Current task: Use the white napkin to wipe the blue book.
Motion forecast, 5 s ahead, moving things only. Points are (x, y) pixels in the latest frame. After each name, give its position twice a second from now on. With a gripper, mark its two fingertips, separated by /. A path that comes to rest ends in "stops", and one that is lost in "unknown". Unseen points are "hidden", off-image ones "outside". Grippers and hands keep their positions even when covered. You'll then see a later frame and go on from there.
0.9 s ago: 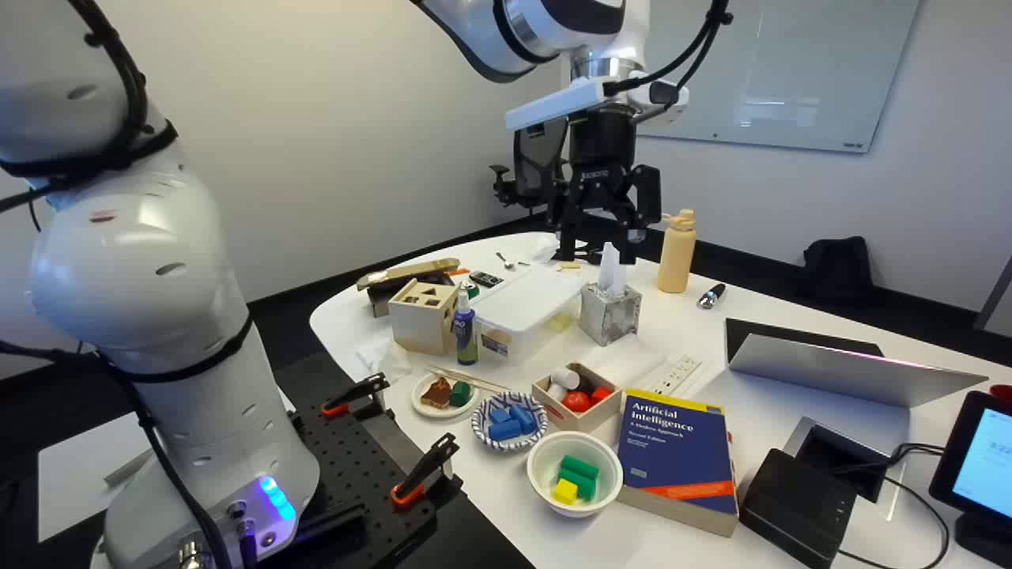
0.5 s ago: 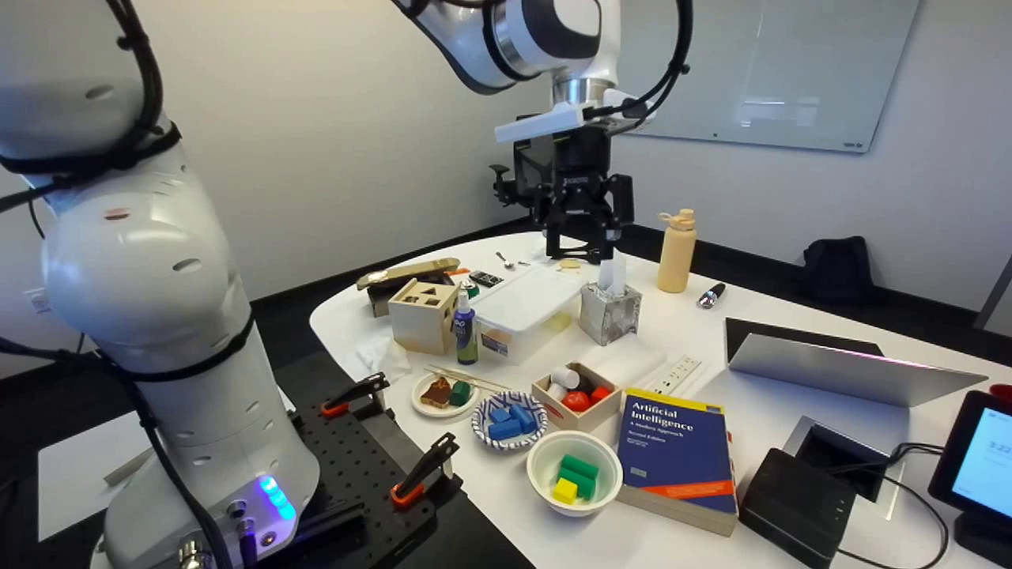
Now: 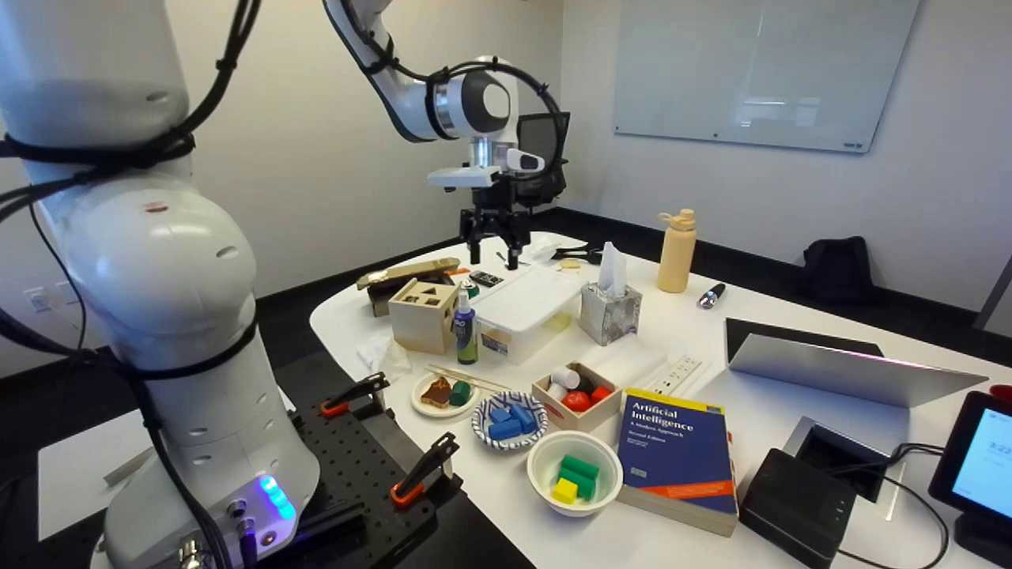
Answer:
white napkin: (383, 356) (383, 356) (383, 356) (383, 356) (383, 356) (383, 356) (383, 356) (384, 357) (391, 352) (408, 341) (446, 333)
gripper: (513, 269)/(478, 264) (420, 301)/(391, 292) (408, 328)/(379, 320) (419, 346)/(387, 339) (416, 352)/(382, 344) (415, 351)/(381, 343) (405, 354)/(389, 351) (397, 354)/(397, 353) (404, 348)/(404, 348) (412, 321)/(412, 321) (453, 292)/(452, 292)

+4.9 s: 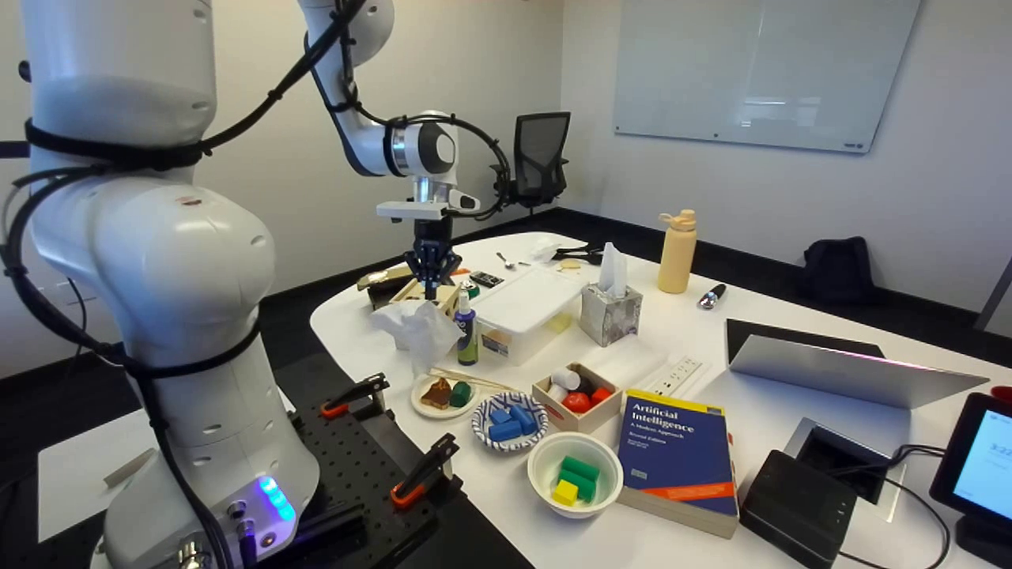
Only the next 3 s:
white napkin: (421, 332) (516, 338) (610, 352) (665, 410) (663, 427) (667, 428) (672, 428)
gripper: (432, 298)/(432, 298) (530, 287)/(530, 287) (630, 320)/(629, 320) (674, 368)/(674, 368) (669, 407)/(669, 407) (648, 387)/(648, 387) (679, 394)/(679, 394)

